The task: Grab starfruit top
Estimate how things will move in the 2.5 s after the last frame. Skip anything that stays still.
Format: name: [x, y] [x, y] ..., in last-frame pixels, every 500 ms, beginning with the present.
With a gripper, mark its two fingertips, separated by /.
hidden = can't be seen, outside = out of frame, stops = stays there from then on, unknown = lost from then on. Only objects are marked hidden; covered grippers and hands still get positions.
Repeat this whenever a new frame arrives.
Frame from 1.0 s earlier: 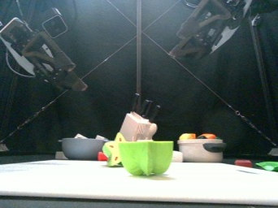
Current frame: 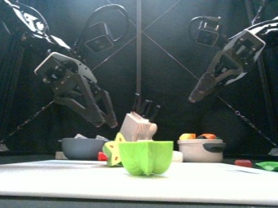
yellow-faced starfruit top half: [117, 151] [117, 151] [117, 151] [117, 151] [117, 150] [118, 133]
left gripper: [99, 125]/[115, 126] [97, 140]/[121, 130] [101, 157]/[132, 142] [107, 166]/[136, 150] [109, 162]/[132, 147] [112, 141]/[130, 129]

